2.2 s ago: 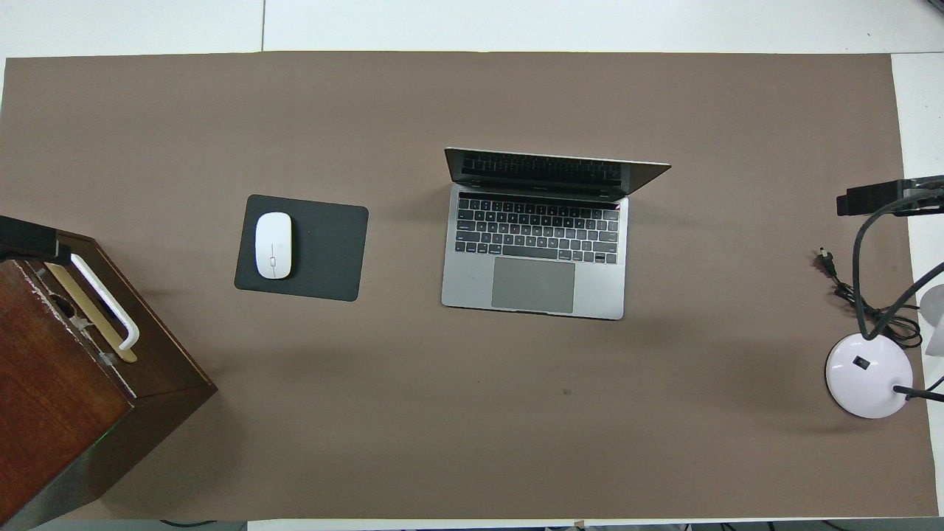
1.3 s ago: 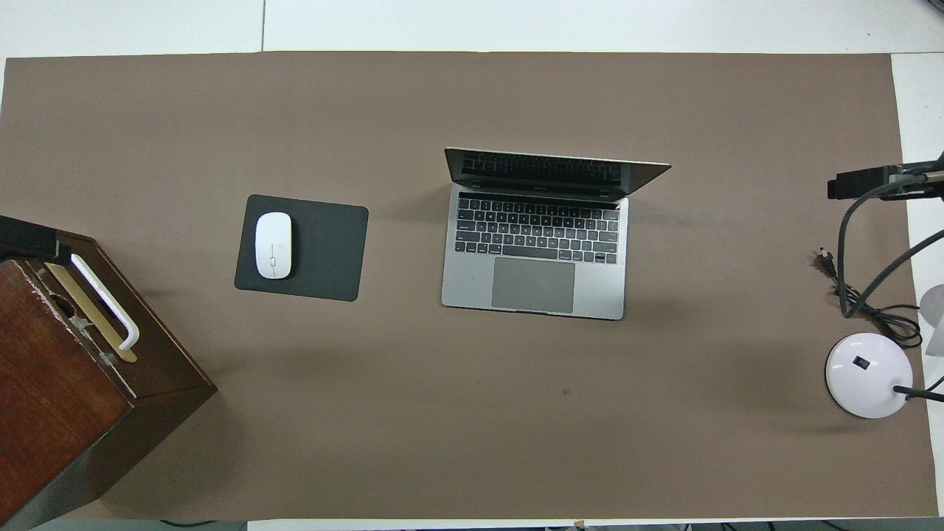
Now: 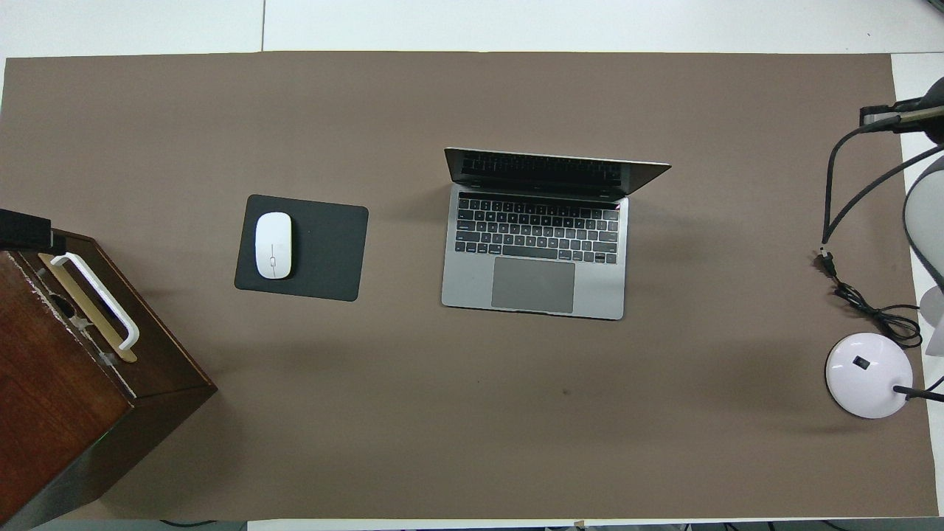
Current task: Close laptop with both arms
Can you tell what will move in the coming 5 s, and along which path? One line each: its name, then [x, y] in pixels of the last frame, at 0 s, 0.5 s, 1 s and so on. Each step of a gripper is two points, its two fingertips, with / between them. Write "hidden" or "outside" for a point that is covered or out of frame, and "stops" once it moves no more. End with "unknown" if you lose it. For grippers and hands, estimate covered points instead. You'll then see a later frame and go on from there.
robot's left gripper: [53, 244]/outside [33, 246]/[11, 249] [34, 226]/[33, 226] [121, 219]/[121, 219] [215, 232]/[214, 232] [303, 246]/[302, 246] [374, 250]/[374, 250] [406, 251]/[405, 251] [427, 253]/[426, 253] [432, 256]/[432, 255] [436, 256]/[435, 256]
robot's right gripper: [871, 119]/[870, 119] [793, 40]/[792, 40] [658, 47]/[657, 47] [607, 63]/[606, 63] [570, 68]/[570, 68] [560, 78]/[560, 78] [560, 81]/[560, 81] [561, 89]/[561, 89] [561, 90]/[560, 90] [563, 99]/[562, 99] [563, 109]/[562, 109]

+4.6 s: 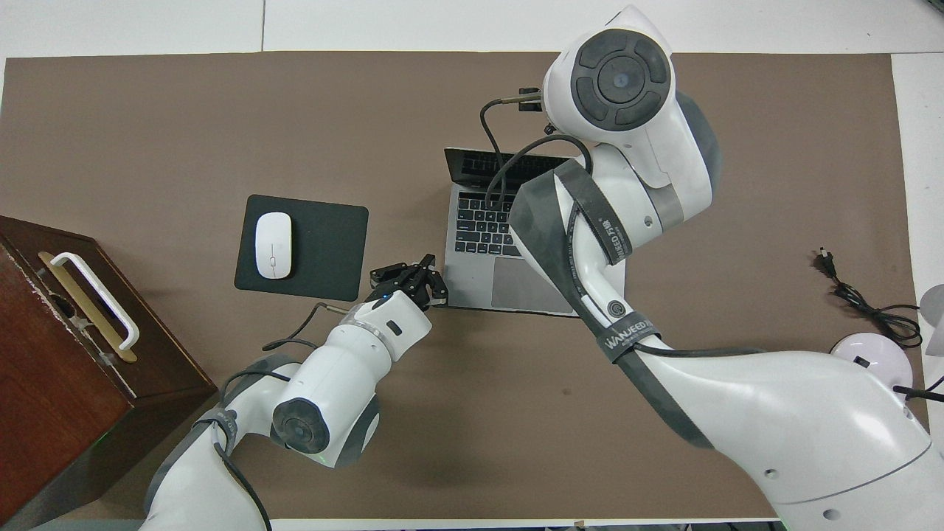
robot's left gripper: [432, 255]/[431, 255] [437, 255]/[436, 255] [439, 255]/[439, 255] [454, 265]/[454, 265] [456, 269]/[456, 269] [457, 274]/[456, 274] [457, 277]/[457, 277] [457, 282]/[456, 282] stops
robot's right gripper: [563, 101]/[563, 101] [562, 110]/[562, 110] [565, 112]/[564, 112] [566, 115]/[565, 115] [569, 120]/[568, 120] [566, 127]/[565, 126] [567, 151]/[566, 151] [576, 193]/[575, 193] [589, 210]/[588, 210] [576, 219]/[575, 219] [562, 221]/[561, 221]

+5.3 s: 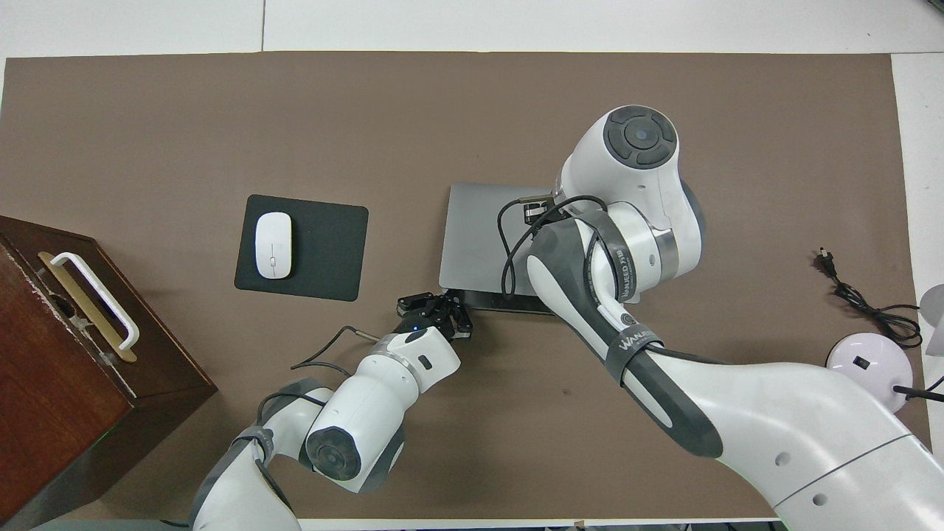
robot's left gripper: [456, 287]/[456, 287] [456, 287]/[456, 287] [456, 287]/[456, 287] [456, 287]/[456, 287] [456, 287]/[455, 287] [447, 291]/[446, 291] [417, 307]/[417, 307] [371, 312]/[370, 312] [290, 303]/[289, 303] [164, 278]/[134, 279] [114, 264]/[42, 274]
robot's right gripper: [554, 225]/[554, 225] [552, 229]/[552, 229] [552, 228]/[552, 228] [599, 206]/[599, 206] [849, 145]/[841, 146] outside/[943, 171] outside/[895, 184] [861, 177]/[782, 178] [881, 179]/[802, 178] [897, 181]/[818, 179] [898, 181]/[819, 180]

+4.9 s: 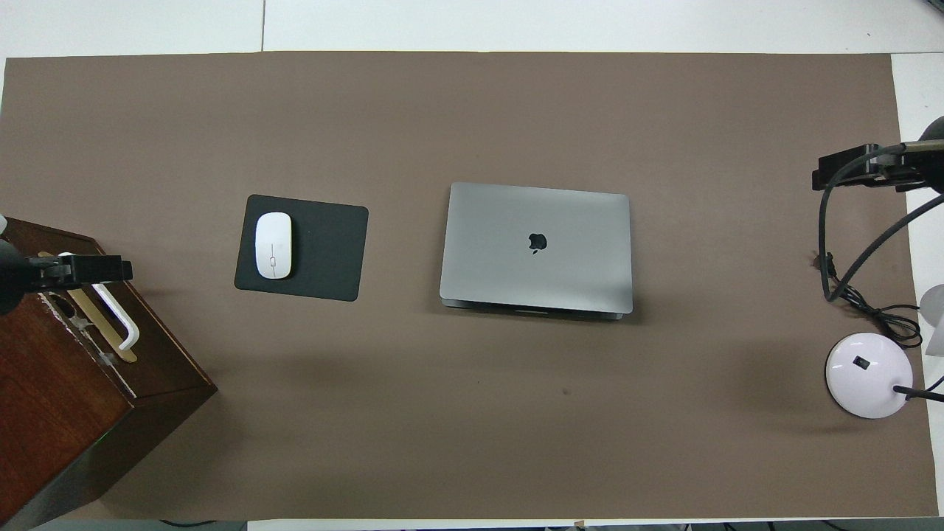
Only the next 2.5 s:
robot's left gripper: [122, 268]/[51, 278] [61, 240]/outside [42, 225]/outside [72, 230]/outside [79, 228]/[3, 241] [72, 228]/outside

